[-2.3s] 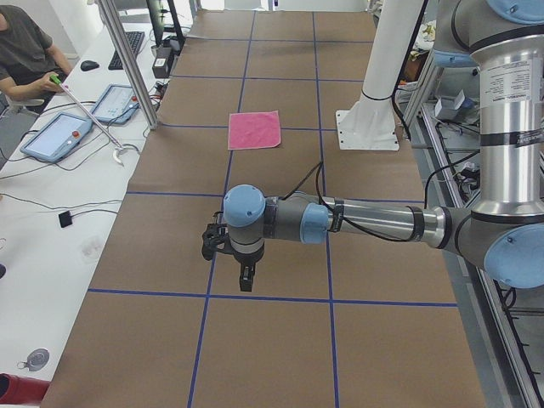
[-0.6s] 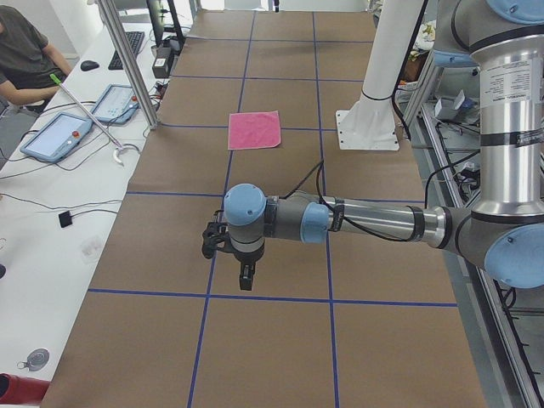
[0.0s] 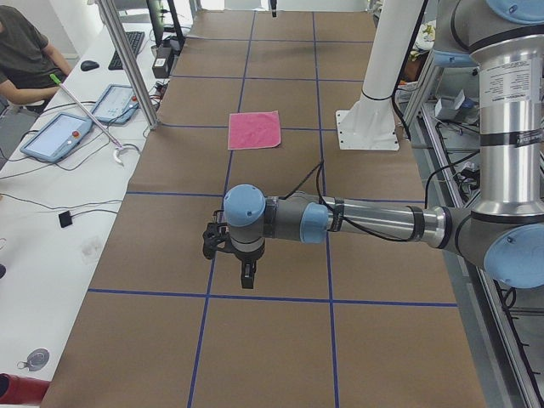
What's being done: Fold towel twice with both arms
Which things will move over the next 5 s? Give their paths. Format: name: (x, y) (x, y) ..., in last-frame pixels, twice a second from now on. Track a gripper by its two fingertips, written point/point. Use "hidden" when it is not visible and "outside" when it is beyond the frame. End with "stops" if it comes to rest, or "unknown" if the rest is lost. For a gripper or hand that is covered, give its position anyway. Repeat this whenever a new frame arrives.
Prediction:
robot's left gripper: (249, 282)/(253, 252) (248, 273)/(249, 243) (247, 264)/(245, 235) stops
robot's right gripper: (274, 18)/(274, 15) (267, 41)/(271, 37) (267, 72)/(274, 68) (277, 100)/(285, 95) (276, 109)/(285, 104) (274, 112)/(283, 108) (274, 113)/(282, 108) (274, 113)/(282, 109) (275, 114)/(280, 111) (276, 113)/(279, 112) (278, 109)/(278, 109)

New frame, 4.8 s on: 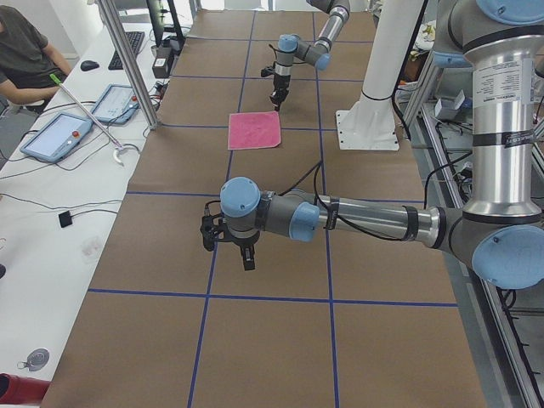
pink and grey towel: (254, 130) (259, 127) (263, 124) stops
robot's left gripper: (249, 263)/(246, 235) (242, 255)/(238, 227) (233, 231)/(227, 205) (237, 188)/(228, 166) (263, 154)/(252, 137) (281, 141)/(271, 126) (291, 143)/(281, 128) (294, 143)/(285, 129) (292, 143)/(286, 134) stops
robot's right gripper: (277, 111)/(277, 111) (280, 104)/(280, 104) (285, 101)/(285, 101) (289, 101)/(289, 101) stops

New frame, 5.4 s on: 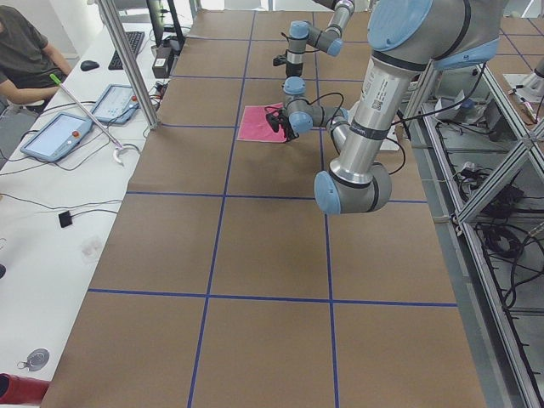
robot's left gripper: (288, 141)/(286, 137) (287, 141)/(285, 138) (287, 140)/(286, 139) (287, 138)/(287, 138) (294, 132)/(294, 132) (289, 130)/(289, 130) (270, 128)/(270, 128) (257, 130)/(257, 129) (252, 133)/(252, 133) (250, 135)/(250, 134) (251, 138)/(242, 127)
robot's right gripper: (290, 101)/(290, 101) (290, 101)/(290, 101) (290, 101)/(290, 101) (290, 101)/(290, 101) (291, 98)/(291, 98) (285, 94)/(285, 94) (270, 96)/(270, 96) (261, 100)/(261, 100) (256, 103)/(256, 103) (254, 103)/(255, 103) (245, 101)/(257, 98)

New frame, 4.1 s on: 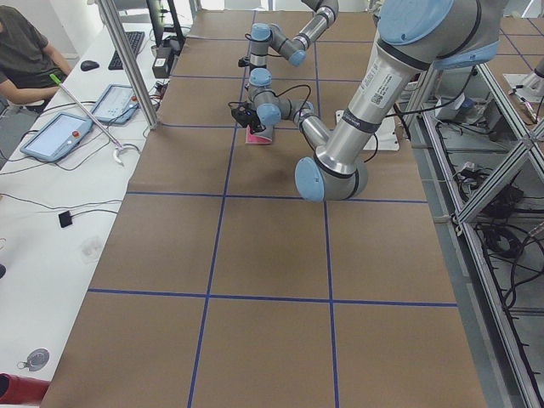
pink and grey towel: (259, 124) (259, 125) (259, 125) (259, 126) (259, 126) (259, 126) (259, 126) (261, 128) (268, 129) (275, 130) (282, 132)
robot's left gripper: (252, 133)/(252, 133) (250, 136)/(249, 134) (251, 137)/(240, 124) (245, 129)/(233, 114) (244, 127)/(232, 113) (244, 127)/(232, 112) (245, 128)/(233, 113) (245, 127)/(233, 112) (245, 127)/(233, 112) (245, 126)/(233, 112) (250, 125)/(238, 110)
robot's right gripper: (256, 103)/(256, 103) (253, 103)/(255, 103) (244, 100)/(258, 97) (252, 99)/(266, 96) (263, 107)/(275, 104) (267, 110)/(273, 109) (270, 109)/(270, 109) (277, 111)/(277, 111) (293, 116)/(294, 116) (304, 119)/(304, 119) (296, 117)/(304, 114)

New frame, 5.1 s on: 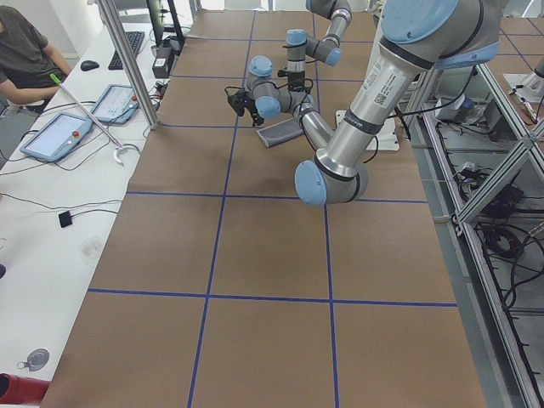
robot's left gripper: (254, 125)/(242, 110) (287, 128)/(276, 114) (309, 131)/(299, 119) (314, 130)/(304, 120) (312, 130)/(305, 122) (311, 131)/(305, 124) (311, 131)/(306, 125) (312, 131)/(308, 126) (310, 128)/(310, 128) (310, 127)/(310, 127) (308, 134)/(308, 134)
robot's right gripper: (290, 113)/(301, 111) (260, 93)/(275, 90) (252, 90)/(266, 87) stops

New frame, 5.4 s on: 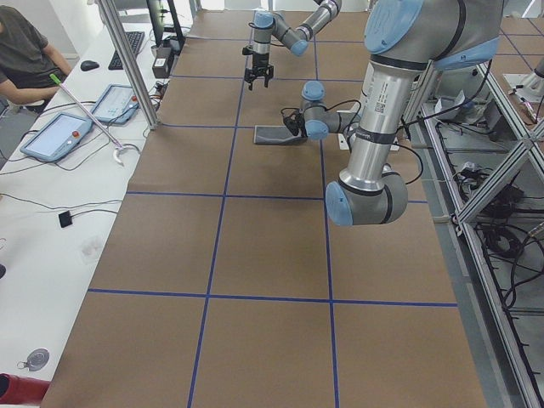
pink and grey towel: (280, 134) (275, 134) (273, 133) (271, 133) (269, 133) (264, 131) (259, 130) (254, 129) (250, 127) (247, 126) (245, 124)
robot's left gripper: (303, 136)/(303, 136) (296, 137)/(296, 137) (297, 138)/(297, 138) (294, 138)/(294, 138) (286, 134)/(286, 134) (270, 126)/(270, 126) (258, 121)/(258, 120) (249, 118)/(249, 118) (243, 115)/(243, 115) (240, 113)/(240, 113) (238, 110)/(238, 110)
robot's right gripper: (251, 91)/(265, 88) (251, 91)/(265, 88) (251, 92)/(265, 88) (251, 92)/(265, 89) (251, 92)/(265, 89) (251, 91)/(265, 88) (250, 90)/(264, 87) (245, 78)/(259, 75) (245, 76)/(258, 72) stops

